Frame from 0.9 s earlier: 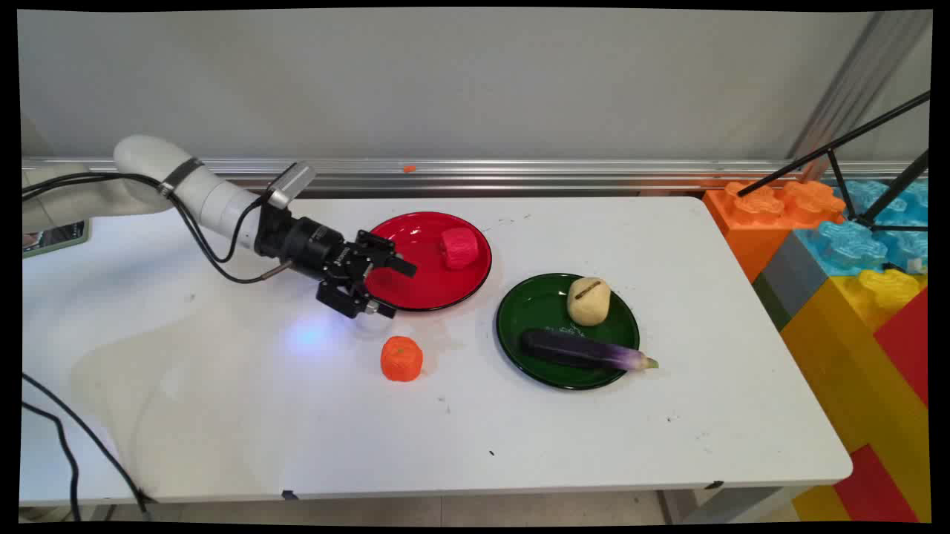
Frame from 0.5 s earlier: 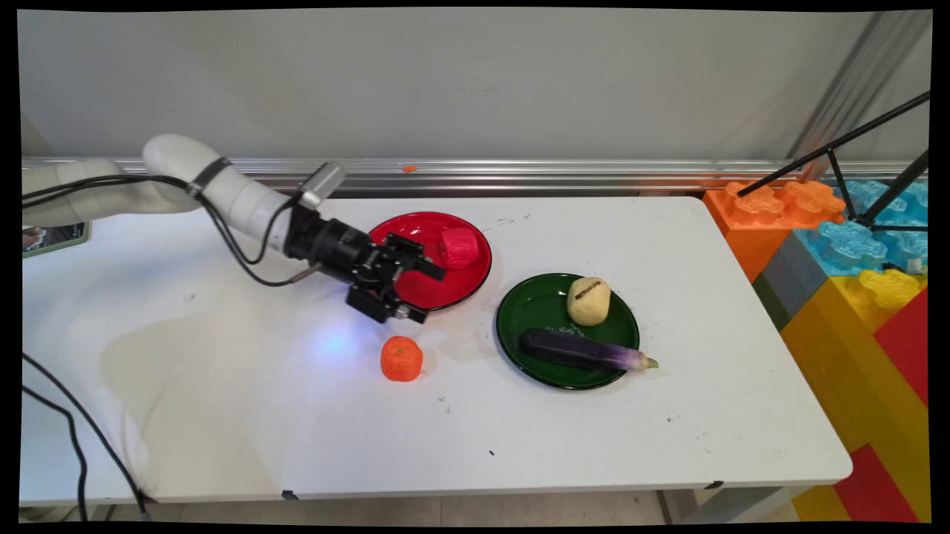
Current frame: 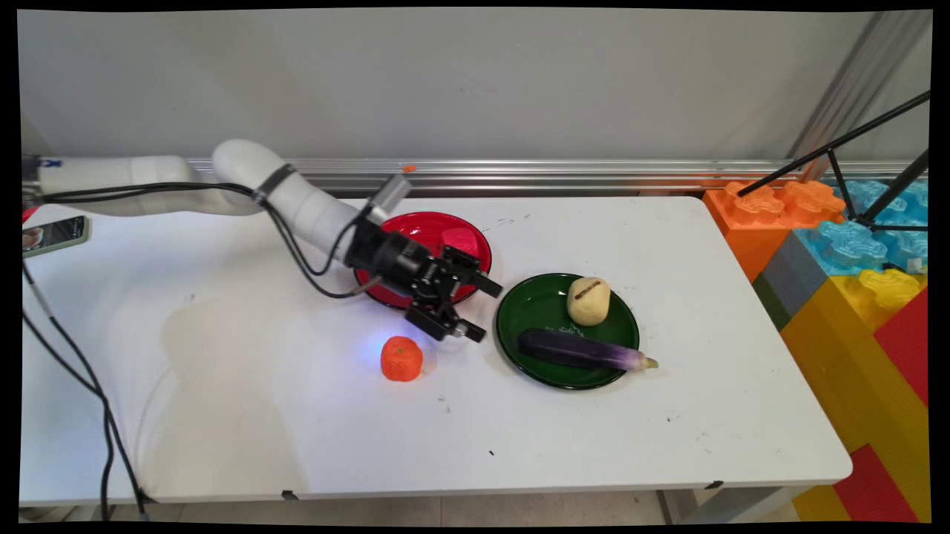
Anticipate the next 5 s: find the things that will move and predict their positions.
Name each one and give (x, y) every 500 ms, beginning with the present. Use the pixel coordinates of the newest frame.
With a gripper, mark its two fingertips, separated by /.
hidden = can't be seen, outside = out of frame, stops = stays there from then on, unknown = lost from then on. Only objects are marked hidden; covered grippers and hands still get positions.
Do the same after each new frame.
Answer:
purple eggplant: (582, 350) (582, 350) (582, 350) (582, 350) (583, 349) (584, 346) (590, 332) (585, 316) (541, 323) (488, 336) (434, 351)
robot gripper: (500, 291)/(482, 337) (538, 297)/(518, 343) (556, 307)/(537, 350) (563, 314)/(546, 354) (570, 322)/(554, 357) (574, 326)/(561, 356) (574, 315)/(564, 343) (566, 300)/(553, 327) (522, 306)/(509, 333) (470, 317)/(457, 344) (417, 330)/(403, 358)

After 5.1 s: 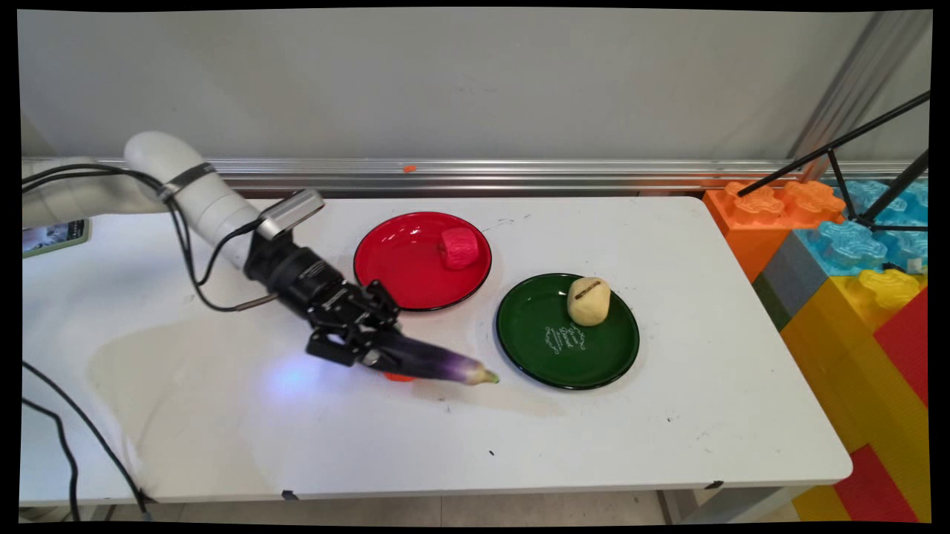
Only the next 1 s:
purple eggplant: (417, 359) (381, 387) (376, 399)
robot gripper: (401, 337)/(386, 365) (366, 361)/(350, 390) (364, 375)/(346, 403)

